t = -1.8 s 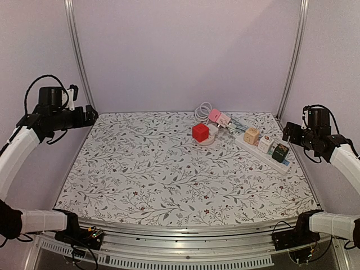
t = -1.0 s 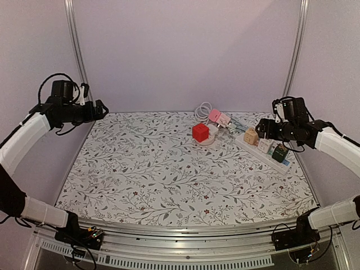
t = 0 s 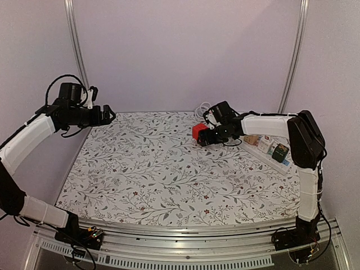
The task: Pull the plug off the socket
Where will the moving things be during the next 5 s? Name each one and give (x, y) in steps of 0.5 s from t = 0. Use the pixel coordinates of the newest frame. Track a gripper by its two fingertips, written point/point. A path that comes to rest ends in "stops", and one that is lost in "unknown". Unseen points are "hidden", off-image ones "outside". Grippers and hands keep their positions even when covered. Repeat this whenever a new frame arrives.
round pink socket with red cube: (204, 135) (204, 135) (203, 135) (203, 135) (201, 135) (200, 140) (191, 154) (183, 163) stops
pink cube adapter: hidden hidden hidden hidden hidden (220, 122) (214, 127) (210, 132) (211, 133) hidden hidden
robot's left gripper: (97, 120)/(115, 116) (97, 120)/(116, 117) (97, 120)/(116, 117) (98, 120)/(117, 117) (99, 120)/(118, 117) (100, 121)/(119, 119) (101, 122)/(120, 119) (102, 124)/(121, 122) (104, 124)/(123, 123) (129, 132)/(149, 135) (150, 160)/(170, 160)
robot's right gripper: (198, 142)/(212, 139) (194, 139)/(210, 134) (193, 137)/(209, 131) (193, 137)/(207, 131) (194, 138)/(204, 133) (195, 142)/(204, 137) (186, 159)/(197, 154) (172, 169)/(188, 161) (182, 153)/(202, 145) (201, 145)/(220, 142) (189, 152)/(207, 148)

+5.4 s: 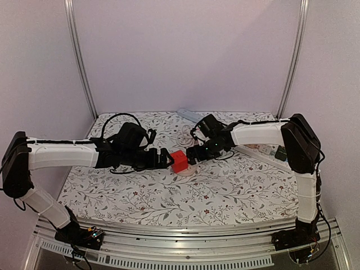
round pink socket with red cube: (183, 164) (181, 164) (170, 160) (168, 161) (168, 162) (168, 162) (168, 163) (171, 169) (173, 174) stops
white plug: hidden hidden (177, 157) (178, 157) (179, 157) (179, 157) (180, 159) (183, 165) (185, 170) stops
robot's left gripper: (154, 164)/(174, 161) (152, 164)/(172, 161) (142, 161)/(162, 157) (144, 151)/(165, 147) (148, 152)/(169, 149) (153, 151)/(170, 150) (155, 152)/(168, 152) (158, 160)/(172, 161) (160, 163)/(174, 163) stops
robot's right gripper: (187, 161)/(204, 157) (185, 161)/(198, 157) (168, 179)/(182, 174) (188, 165)/(208, 160) (205, 162)/(226, 158) (207, 162)/(229, 158) (208, 163)/(229, 159) (205, 162)/(225, 161) (198, 166)/(212, 170) (186, 169)/(197, 173) (182, 171)/(192, 174)

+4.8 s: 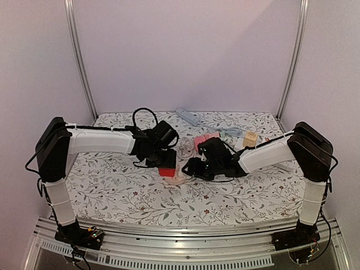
robot's left gripper: (161, 164)/(175, 164) (161, 164)/(175, 164) (162, 164)/(176, 165) (161, 166)/(175, 166) (156, 165)/(177, 165) (152, 156)/(171, 158) (155, 162)/(167, 164) (157, 166)/(166, 166) stops
robot's right gripper: (183, 170)/(194, 173) (180, 171)/(190, 175) (178, 166)/(187, 169) (180, 168)/(189, 170) (178, 168)/(187, 170) (180, 170)/(189, 172) (177, 170)/(186, 171) (177, 172)/(186, 173) (174, 171)/(182, 172) (177, 171)/(180, 171) (178, 171)/(181, 171)

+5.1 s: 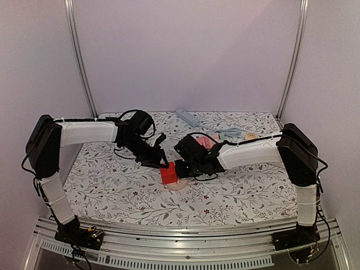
round pink socket with red cube: (174, 177) (176, 177) (176, 177) (177, 177) (177, 177) (177, 177) (179, 178) stops
robot's right gripper: (178, 171)/(181, 170) (182, 169)/(185, 169) (181, 170)/(184, 170) (181, 170)/(184, 170) (184, 169)/(186, 170) (183, 170)/(186, 170) (185, 171)/(188, 171) stops

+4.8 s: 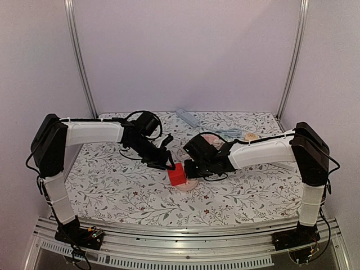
robot's left gripper: (165, 168)/(174, 168) (159, 160)/(174, 167) (161, 171)/(175, 183) (162, 172)/(174, 182) (163, 173)/(173, 182) (164, 173)/(174, 182) (164, 174)/(174, 182) (166, 173)/(175, 182) stops

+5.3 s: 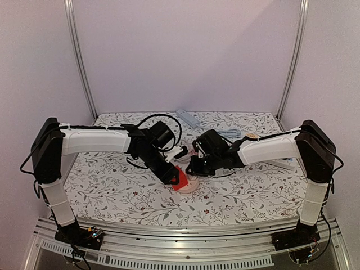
robot's left gripper: (168, 174)/(177, 182) (168, 174)/(177, 182) (169, 176)/(178, 184) (169, 175)/(178, 183) (168, 174)/(177, 181) (166, 170)/(179, 179) (147, 140)/(161, 142) (130, 134)/(145, 133) stops
robot's right gripper: (186, 172)/(189, 172) (187, 172)/(190, 172) (188, 173)/(191, 173) (187, 171)/(190, 171) (187, 172)/(189, 173) (193, 162)/(196, 162) (227, 171)/(231, 171) (241, 177)/(245, 177) (238, 180)/(245, 179) (235, 179)/(246, 178) (211, 169)/(230, 166)

